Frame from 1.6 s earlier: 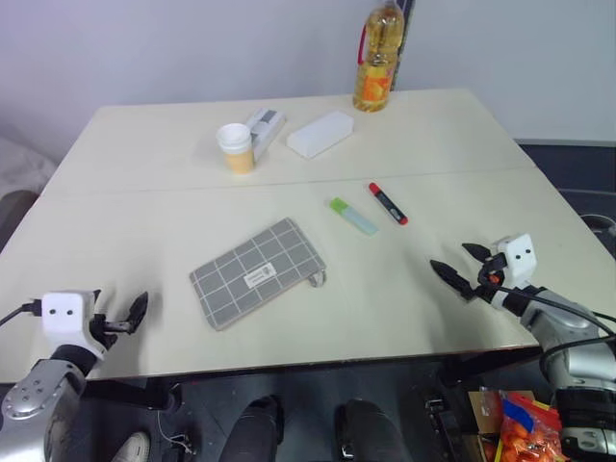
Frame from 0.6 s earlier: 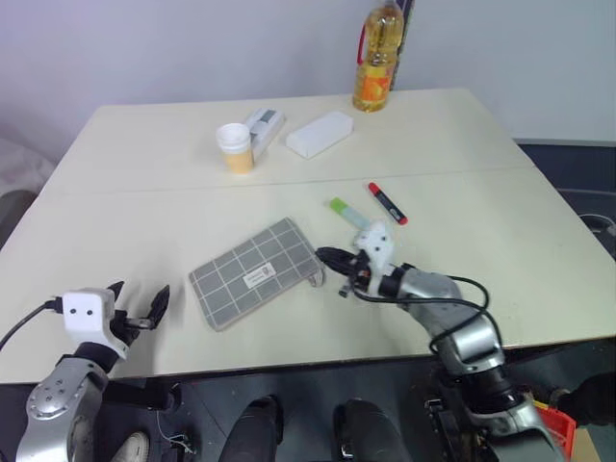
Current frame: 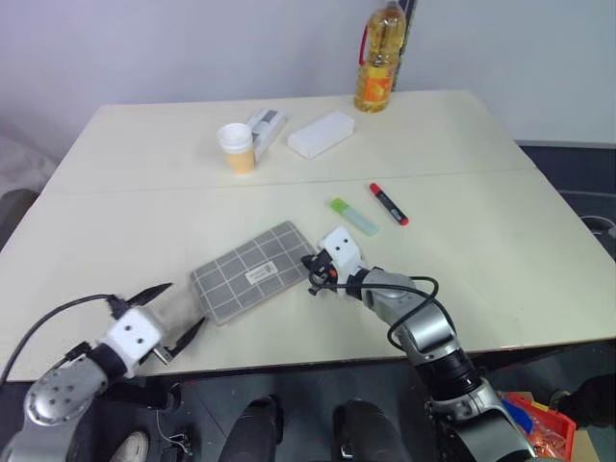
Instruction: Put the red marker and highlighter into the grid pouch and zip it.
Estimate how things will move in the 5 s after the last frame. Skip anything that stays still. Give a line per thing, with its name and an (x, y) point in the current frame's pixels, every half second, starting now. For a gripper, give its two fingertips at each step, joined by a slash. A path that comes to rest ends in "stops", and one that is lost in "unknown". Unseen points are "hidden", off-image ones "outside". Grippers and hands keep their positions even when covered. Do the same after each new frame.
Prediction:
gray grid pouch: (258, 272) (255, 265) (251, 257) (249, 252) (264, 245) (278, 237) (278, 230) (272, 226) (265, 221) (270, 219) (281, 233)
green highlighter: (353, 216) (353, 216) (353, 216) (353, 216) (353, 216) (353, 216) (352, 214) (349, 210) (346, 207) (333, 214) (327, 234)
left gripper: (172, 283)/(205, 317) (194, 279)/(215, 305) (216, 274)/(224, 293) (236, 273)/(234, 286) (249, 261)/(249, 273) (263, 249)/(264, 260) (262, 242)/(264, 252) (254, 240)/(258, 247) (245, 237)/(251, 243) (249, 236)/(256, 242) (264, 246)/(267, 255)
right gripper: (301, 260)/(304, 256) (305, 257)/(315, 249) (309, 255)/(326, 242) (309, 250)/(332, 235) (288, 258)/(302, 248) (266, 266)/(272, 260) (278, 256)/(284, 249) (311, 240)/(319, 231) (343, 225)/(354, 213) (338, 230)/(350, 218) (336, 248)/(344, 233)

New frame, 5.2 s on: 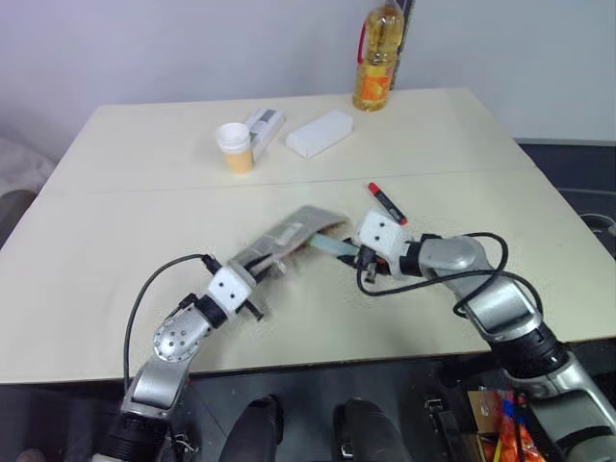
gray grid pouch: (287, 243) (298, 250) (276, 225) (276, 224) (276, 224) (276, 225) (287, 234) (304, 248) (298, 204) (307, 197) (298, 198)
green highlighter: (326, 244) (309, 246) hidden hidden hidden hidden hidden hidden hidden hidden hidden
red and black marker: (388, 203) (388, 203) (388, 203) (371, 213) (353, 223) (344, 228) (335, 236) (313, 253) (308, 198) (314, 190) (305, 192)
left gripper: (272, 253)/(273, 264) (281, 266)/(278, 277) (260, 240)/(263, 247) (258, 238)/(261, 246) (256, 237)/(260, 244) (257, 239)/(261, 246) (270, 250)/(271, 259) (286, 264)/(283, 274) (267, 221)/(276, 225) (274, 214)/(284, 217) (267, 214)/(276, 217)
right gripper: (337, 257)/(343, 241) (332, 273)/(349, 235) (377, 216)/(396, 201) (368, 225)/(381, 212) (359, 234)/(367, 223) (354, 238)/(359, 228) (348, 245)/(351, 233) (331, 267)/(337, 242) (341, 232)/(358, 194) (313, 222)/(320, 208) (335, 198)/(337, 195)

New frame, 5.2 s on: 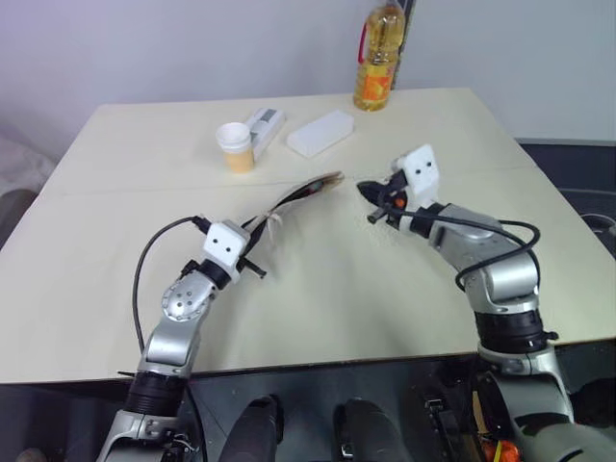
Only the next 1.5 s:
gray grid pouch: (291, 200) (301, 199) (302, 200) (295, 221)
left gripper: (260, 216)/(269, 218) (269, 217)/(277, 219) (269, 217)/(274, 222) (256, 234)/(262, 240)
right gripper: (356, 186)/(359, 182) (271, 237)/(295, 215) (297, 217)/(301, 212) (375, 200)/(378, 194)

